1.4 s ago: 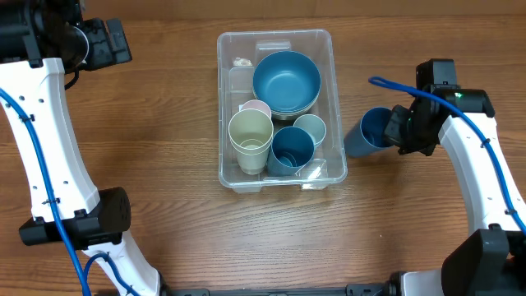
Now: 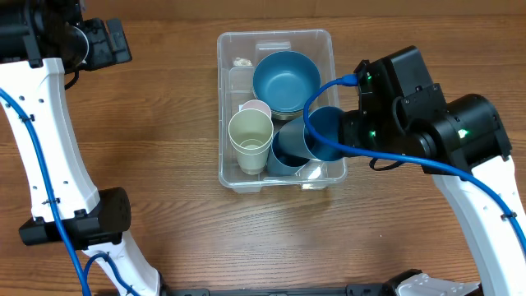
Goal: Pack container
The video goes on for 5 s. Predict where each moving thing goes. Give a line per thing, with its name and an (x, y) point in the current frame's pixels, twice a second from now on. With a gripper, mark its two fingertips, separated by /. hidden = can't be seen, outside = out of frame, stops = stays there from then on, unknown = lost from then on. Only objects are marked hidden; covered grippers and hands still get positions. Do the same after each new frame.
dark blue cup: (311, 135) (300, 142) (293, 142) stops
robot's right gripper: (344, 133)/(344, 133) (327, 133)/(352, 130) (320, 134)/(345, 130) (318, 129)/(352, 124) (362, 61)/(424, 61) (417, 74)/(489, 78) outside (425, 141)/(473, 160) (401, 177)/(443, 193) (394, 183)/(434, 198) (383, 187)/(422, 199)

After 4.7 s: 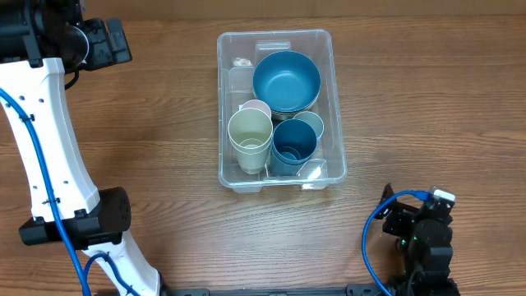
robot's left gripper: (75, 66)/(126, 50) (75, 66)/(126, 50) (75, 66)/(126, 50) (69, 67)/(122, 52) (64, 70)/(126, 67) (120, 151)/(168, 153) (139, 176)/(183, 181) (143, 181)/(186, 186) stops

